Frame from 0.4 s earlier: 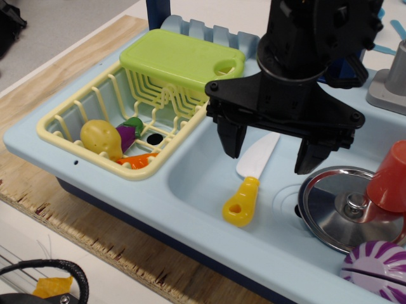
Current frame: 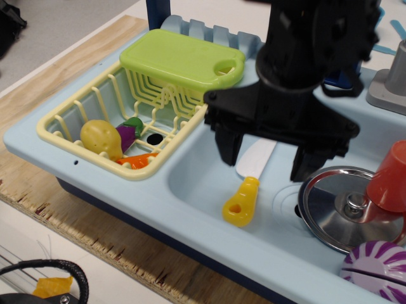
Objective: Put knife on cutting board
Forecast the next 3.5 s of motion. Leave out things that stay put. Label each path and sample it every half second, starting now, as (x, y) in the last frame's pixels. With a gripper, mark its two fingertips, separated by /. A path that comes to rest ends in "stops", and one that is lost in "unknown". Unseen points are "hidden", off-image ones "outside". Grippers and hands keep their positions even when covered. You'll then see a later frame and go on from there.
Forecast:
toy knife with yellow handle and white blade: (250, 179) (252, 179) (254, 179) (257, 175) (263, 160) (262, 138) (233, 91) (204, 44)
black robot gripper: (230, 165)/(298, 181) (233, 182)/(291, 195) (236, 199)/(285, 208) (241, 210)/(282, 216) (254, 198)/(296, 201) (260, 178)/(302, 178) (238, 130)/(274, 123) (216, 81)/(247, 68)

